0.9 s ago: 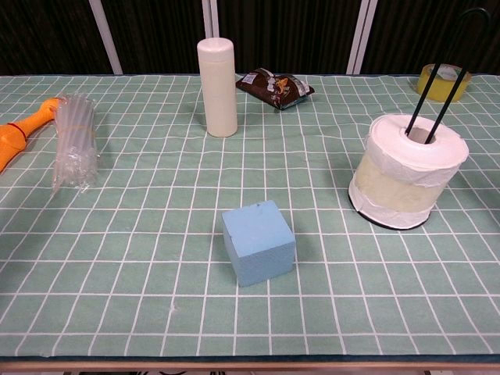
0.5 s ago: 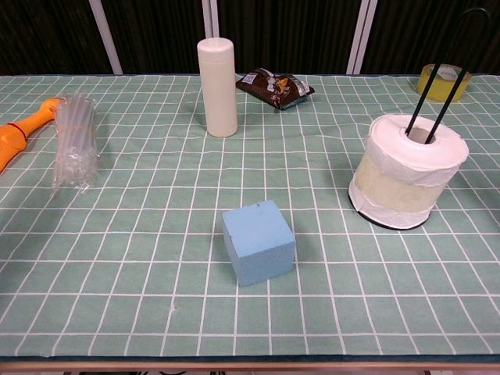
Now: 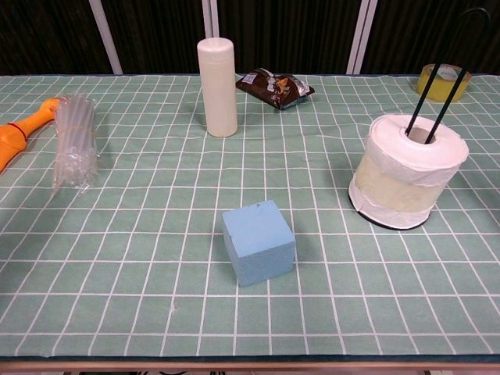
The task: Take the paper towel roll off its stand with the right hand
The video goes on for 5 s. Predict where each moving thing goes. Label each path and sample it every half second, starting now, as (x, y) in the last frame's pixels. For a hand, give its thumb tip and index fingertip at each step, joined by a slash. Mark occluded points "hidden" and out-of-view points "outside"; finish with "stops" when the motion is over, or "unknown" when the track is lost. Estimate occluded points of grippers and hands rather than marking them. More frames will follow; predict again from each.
white paper towel roll: (405, 172) (405, 172) (405, 172) (405, 172) (405, 172) (400, 169) (392, 164) (390, 160) (394, 142) (419, 69) hidden
black wire paper towel stand: (418, 130) (418, 130) (418, 130) (418, 130) (418, 130) (413, 129) (405, 127) (400, 124) (397, 123) (396, 120) (395, 119)
black robot hand: outside outside outside (469, 196)/(474, 130) (429, 204)/(438, 146) (400, 199)/(407, 148) (385, 188)/(389, 141) (381, 179)/(385, 134) (386, 158)/(391, 115) (417, 76)/(421, 41) outside

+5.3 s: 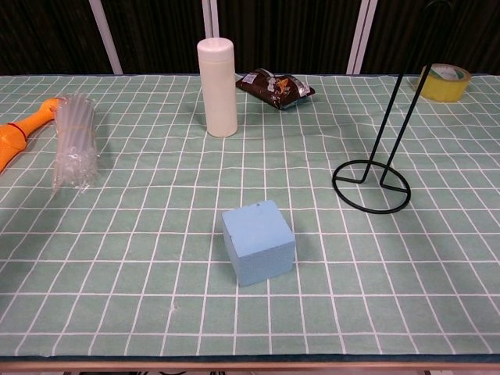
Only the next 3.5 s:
white paper towel roll: hidden hidden hidden (483, 175) (470, 189) (461, 205) (460, 217) (460, 217)

